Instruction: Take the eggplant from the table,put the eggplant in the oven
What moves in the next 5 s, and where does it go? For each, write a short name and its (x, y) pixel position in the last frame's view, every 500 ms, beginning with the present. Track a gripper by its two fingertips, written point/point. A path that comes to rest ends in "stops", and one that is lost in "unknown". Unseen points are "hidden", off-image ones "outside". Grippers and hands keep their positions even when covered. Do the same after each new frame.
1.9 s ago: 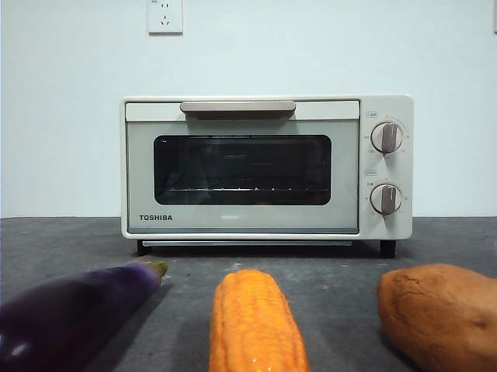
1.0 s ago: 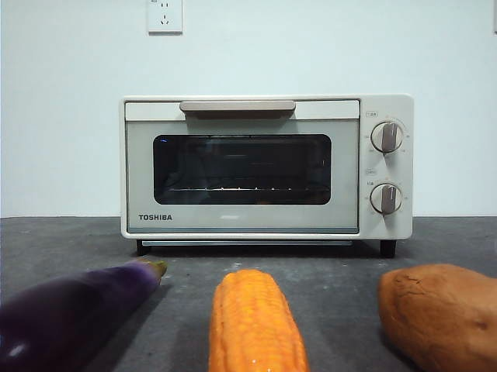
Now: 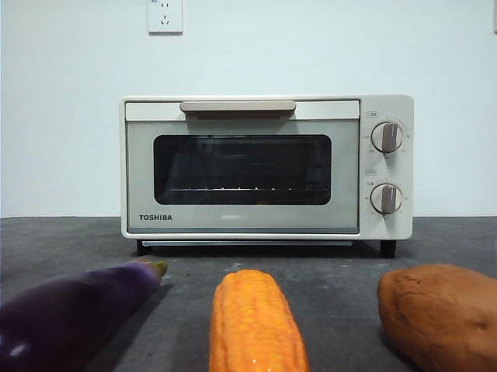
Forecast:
purple eggplant: (71, 314) (71, 314) (71, 314) (71, 314) (78, 321) (73, 298) (193, 48) hidden hidden hidden hidden
oven door with glass window: (242, 166) (242, 166) (242, 166) (242, 166) (242, 166) (242, 166) (242, 166) (242, 166) (242, 166) (242, 166) (239, 215)
left gripper: outside (9, 33)/(5, 36) (24, 42)/(20, 45) (28, 47)/(24, 51) (25, 52)/(21, 56) (23, 56)/(19, 60) (30, 33)/(26, 36) (141, 35)/(137, 38) (219, 66)/(215, 70) (237, 96)/(233, 99) (233, 111)/(227, 113)
right gripper: outside outside (404, 47)/(365, 2) (241, 94)/(182, 40) (165, 220)/(95, 199) (102, 268)/(20, 268) (105, 52)/(74, 67) outside outside outside outside

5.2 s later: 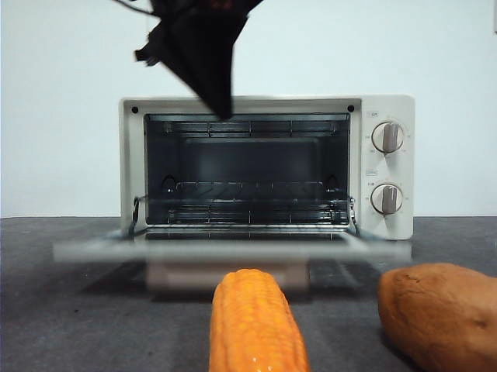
purple eggplant: hidden hidden hidden hidden (249, 104) (258, 174) (262, 177) stops
left gripper: (230, 116)/(224, 119) (226, 93)/(219, 96) (164, 74)/(157, 78) (77, 97)/(70, 103) (23, 124)/(16, 129) (25, 122)/(19, 129) (24, 124)/(18, 130) (21, 128)/(14, 134) (24, 156)/(16, 162) (38, 212)/(30, 218) (64, 259)/(56, 265)
right gripper: outside outside outside outside (212, 108)/(203, 115) (225, 180)/(218, 186) (232, 183)/(224, 189) (246, 186)/(241, 192) (240, 175)/(234, 182) (233, 122)/(229, 125) outside

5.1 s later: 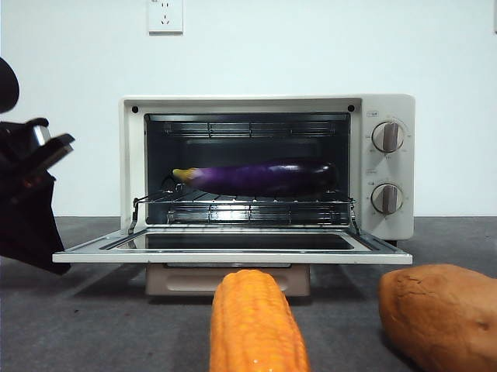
purple eggplant: (262, 178) (263, 178) (265, 175) (265, 165) (263, 167) stops
oven door with glass window: (238, 246) (238, 246) (239, 237) (243, 180) (244, 166) stops
left gripper: (70, 267)/(61, 274) (89, 276)/(81, 283) (96, 263)/(89, 271) (118, 188)/(115, 196) (101, 96)/(96, 103) (60, 82)/(54, 88) (31, 148)/(25, 155) (30, 144)/(25, 152) outside outside outside
right gripper: outside outside outside outside outside (441, 112)/(446, 118) (482, 122)/(486, 129) (478, 115)/(483, 122) stops

